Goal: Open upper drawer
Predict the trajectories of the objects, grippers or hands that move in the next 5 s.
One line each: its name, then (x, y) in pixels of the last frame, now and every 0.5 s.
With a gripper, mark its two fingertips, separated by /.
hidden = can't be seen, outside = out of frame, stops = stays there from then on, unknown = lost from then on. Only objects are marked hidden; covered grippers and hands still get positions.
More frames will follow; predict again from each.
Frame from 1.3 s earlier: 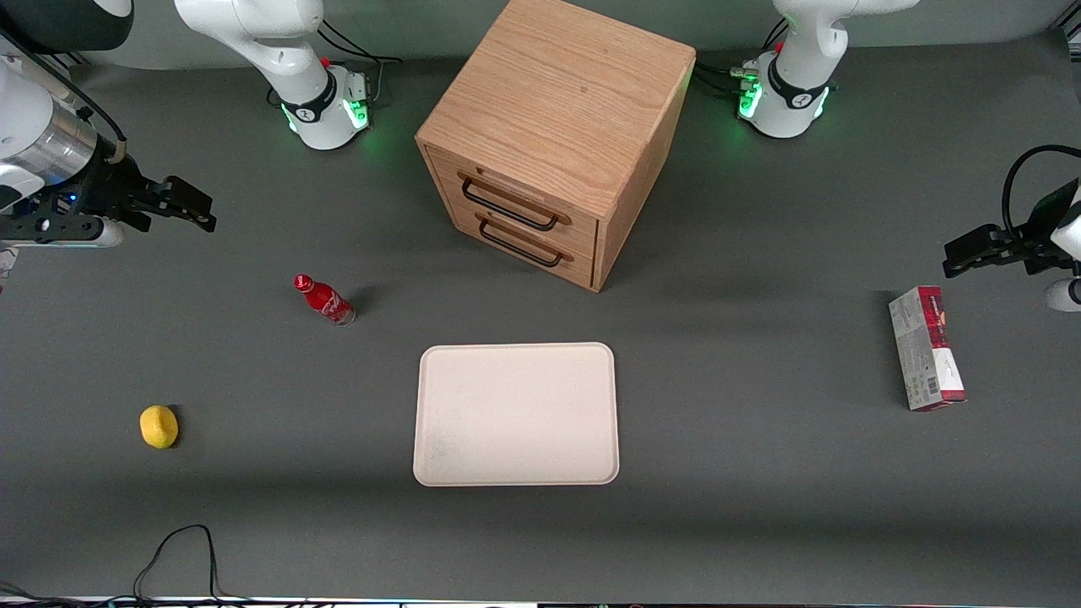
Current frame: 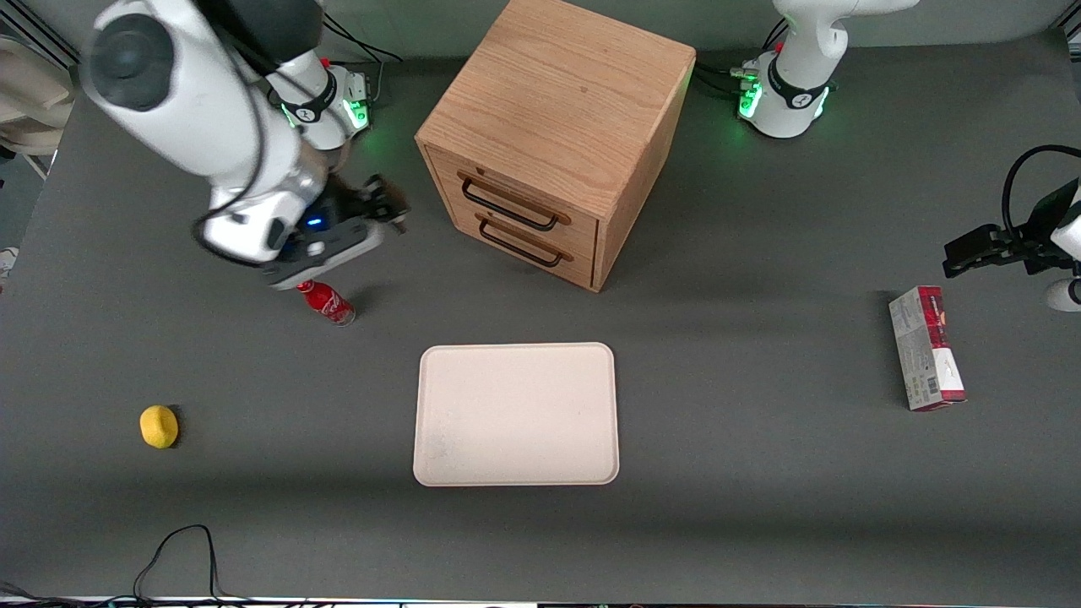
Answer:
wooden upper drawer with black handle: (549, 147) (549, 147) (549, 147) (549, 147) (549, 147) (549, 147) (542, 159) (531, 177) (514, 207) (493, 242) (483, 259)
gripper: (344, 256)/(401, 228) (461, 213)/(501, 167) (491, 223)/(518, 175) (475, 240)/(497, 190) (476, 252)/(498, 203) (483, 257)/(503, 209) (484, 261)/(503, 212) (467, 292)/(487, 244) (447, 324)/(472, 277) (418, 359)/(448, 312) (387, 387)/(424, 340)

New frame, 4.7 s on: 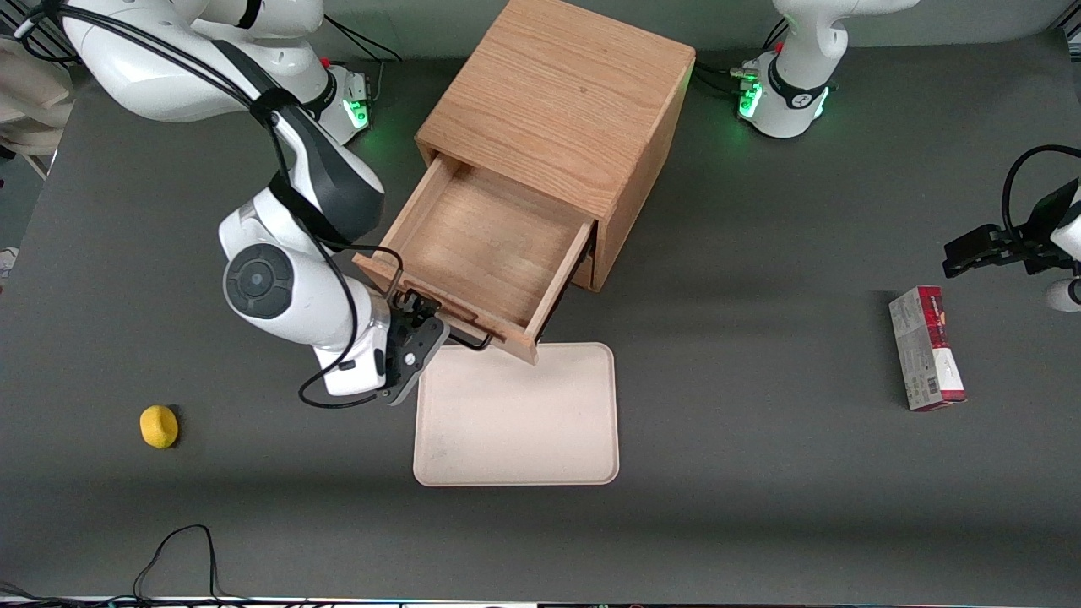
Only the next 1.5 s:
gripper: (404, 371)/(436, 325) (377, 394)/(416, 347) (208, 350)/(266, 319) (133, 242)/(195, 235)

